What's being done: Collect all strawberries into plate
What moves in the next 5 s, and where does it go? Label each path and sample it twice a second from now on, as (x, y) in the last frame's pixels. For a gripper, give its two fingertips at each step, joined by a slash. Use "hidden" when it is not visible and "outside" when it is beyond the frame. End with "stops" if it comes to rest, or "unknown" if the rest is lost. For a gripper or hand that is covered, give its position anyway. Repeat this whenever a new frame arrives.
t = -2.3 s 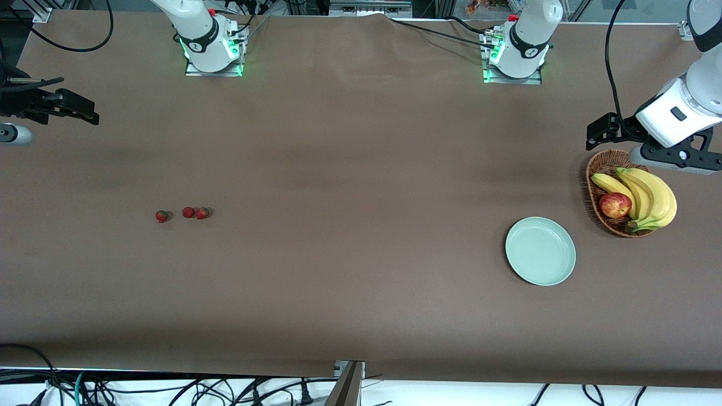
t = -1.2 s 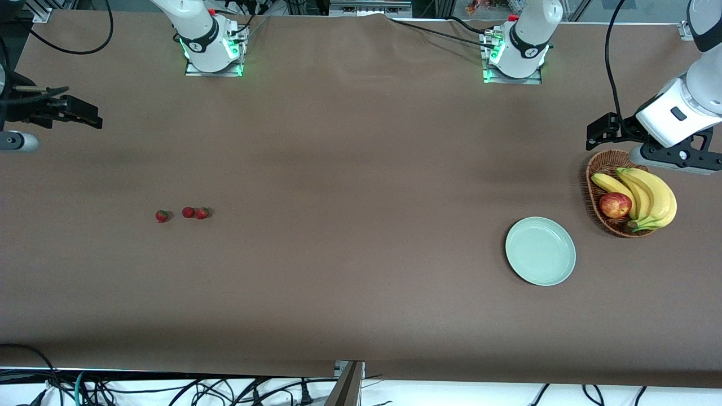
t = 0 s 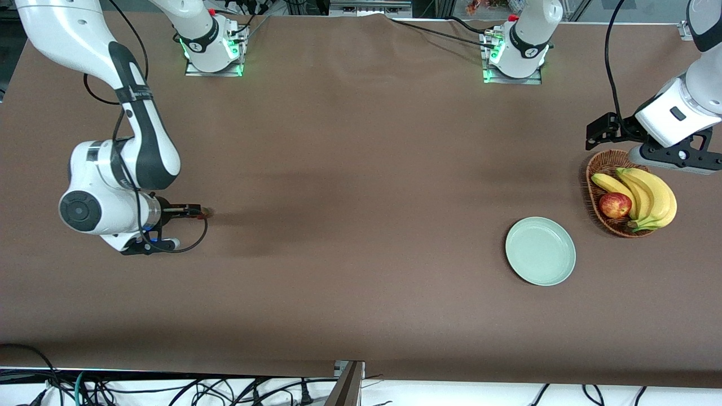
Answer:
robot's right gripper: (163, 214)/(195, 211) (177, 217)/(207, 215) (181, 216)/(210, 213) (182, 215)/(211, 212) (197, 217)/(226, 212) (198, 217)/(227, 212) (195, 215)/(224, 211) (190, 215)/(219, 211) (188, 208)/(217, 205) (193, 206)/(210, 204) (201, 208)/(211, 206)

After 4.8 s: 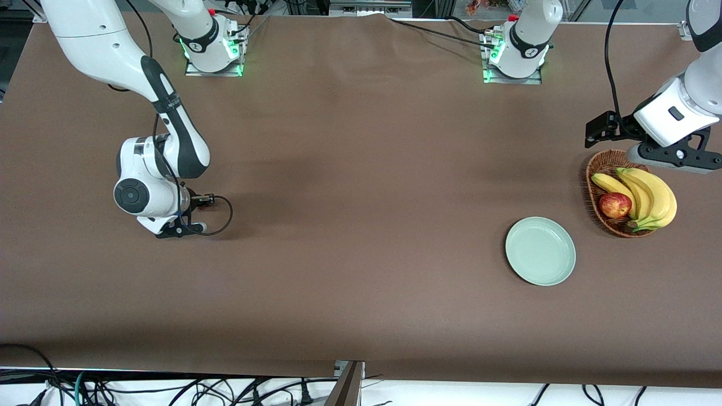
robot's left gripper: (587, 145)/(631, 152) (587, 145)/(631, 152) (586, 145)/(630, 152) (586, 145)/(630, 152) (587, 145)/(631, 152) (576, 147)/(618, 156) (511, 162)/(547, 173) (419, 179)/(452, 181) (388, 199)/(418, 196) (372, 204)/(399, 199) (376, 203)/(393, 200)
robot's right gripper: (197, 205)/(207, 203) (242, 209)/(252, 208) (345, 201)/(355, 204) (384, 197)/(393, 199) (370, 200)/(392, 207) (282, 207)/(314, 214) (193, 211)/(226, 214) (163, 218)/(195, 216) (156, 214)/(186, 210) (137, 221)/(167, 214) (145, 220)/(166, 215)

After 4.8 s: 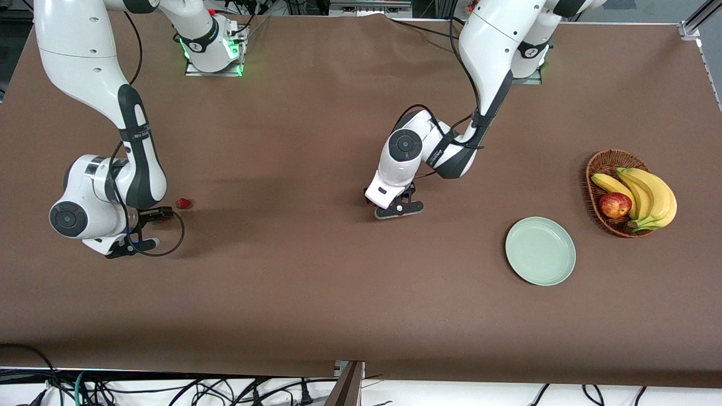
robot's left gripper: (374, 203)/(394, 200) (380, 204)/(390, 202) (403, 212)/(414, 210) (493, 231)/(505, 234) (538, 240)/(548, 246) (530, 240)/(540, 246) (524, 237)/(550, 253) (511, 220)/(539, 235) (441, 209)/(472, 211) (389, 204)/(418, 196) (384, 211)/(410, 202)
robot's right gripper: (140, 221)/(168, 214) (151, 220)/(166, 216) (155, 220)/(165, 218) (190, 216)/(200, 214) (281, 211)/(291, 213) (366, 198)/(375, 202) (390, 196)/(401, 201) (348, 206)/(376, 213) (248, 210)/(280, 211) (191, 216)/(222, 212) (185, 219)/(215, 216)

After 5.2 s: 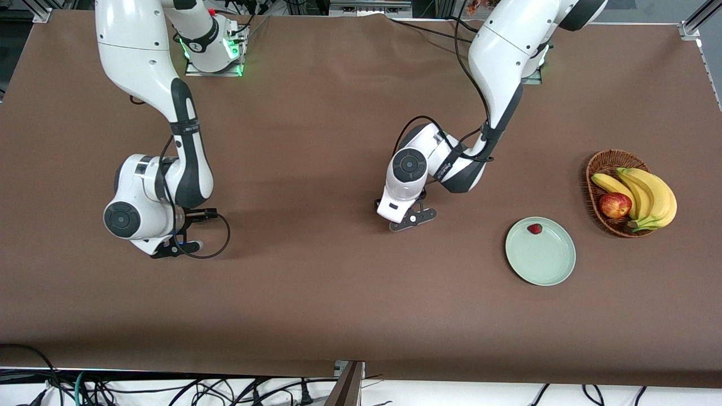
robot's left gripper: (384, 210)/(409, 202) (385, 209)/(406, 202) (387, 206)/(400, 202) (393, 211)/(403, 207) (467, 221)/(480, 219) (524, 224)/(537, 228) (528, 235)/(539, 240) (519, 236)/(531, 242) (510, 234)/(537, 248) (464, 218)/(495, 225) (390, 198)/(420, 192)
robot's right gripper: (180, 220)/(210, 215) (166, 214)/(194, 208) (169, 207)/(195, 202) (178, 204)/(189, 201) (218, 204)/(229, 203) (319, 199)/(330, 202) (392, 196)/(401, 200) (402, 194)/(416, 200) (371, 207)/(399, 212) (280, 216)/(314, 216) (231, 219)/(266, 215)

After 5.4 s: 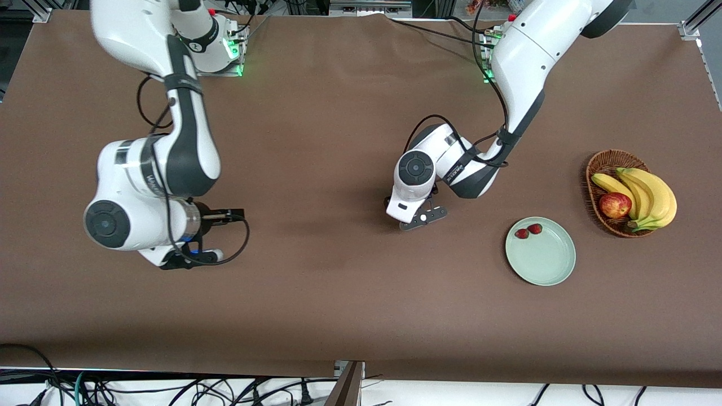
robot's left gripper: (395, 206)/(423, 196) (394, 208)/(418, 196) (399, 205)/(410, 199) (408, 208)/(417, 203) (470, 221)/(482, 219) (537, 235)/(549, 239) (542, 254)/(552, 260) (537, 253)/(550, 261) (546, 241)/(573, 262) (581, 195)/(620, 216) (599, 174)/(647, 184)
robot's right gripper: (204, 220)/(238, 216) (148, 200)/(185, 195) (79, 141)/(123, 137) (42, 119)/(91, 118) (44, 115)/(91, 115) (48, 114)/(95, 116) (51, 117)/(97, 118) stops

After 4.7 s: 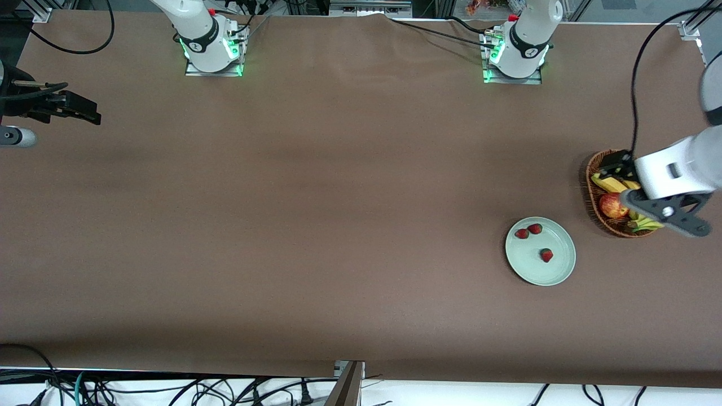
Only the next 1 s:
robot's left gripper: (602, 177)/(644, 198) (594, 174)/(642, 181) (592, 147)/(639, 151)

